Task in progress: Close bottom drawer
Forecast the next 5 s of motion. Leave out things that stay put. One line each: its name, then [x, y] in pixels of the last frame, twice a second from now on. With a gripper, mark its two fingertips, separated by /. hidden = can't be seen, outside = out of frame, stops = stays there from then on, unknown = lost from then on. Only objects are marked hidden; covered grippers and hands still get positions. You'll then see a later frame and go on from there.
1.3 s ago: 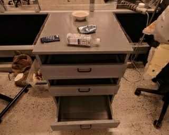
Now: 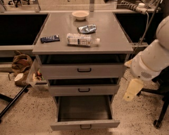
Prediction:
white robot gripper with yellow fingers: [125, 64]/[126, 101] [122, 74]/[123, 110] [118, 83]/[119, 117] [112, 97]/[112, 128] [106, 108]/[108, 134] [105, 111]/[106, 134] [103, 114]/[103, 134] [101, 118]/[101, 134] [100, 121]/[100, 134] [99, 123]/[99, 134] [98, 126]/[98, 134]

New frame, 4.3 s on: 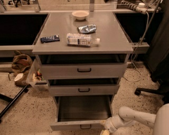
gray drawer with black handle: [85, 113] [85, 113] [85, 113] [85, 112] [85, 109] [85, 107] [84, 105] [84, 103] [84, 99] [84, 98] [84, 97]
white robot gripper with yellow fingers: [100, 123]/[100, 134] [98, 125]/[99, 134] [97, 126]/[97, 134] [95, 125]/[96, 134] [95, 121]/[95, 134] [94, 118]/[95, 134] [93, 116]/[94, 133] [91, 112]/[91, 130] [91, 108]/[90, 126] [90, 105]/[89, 123] [90, 105]/[89, 121]

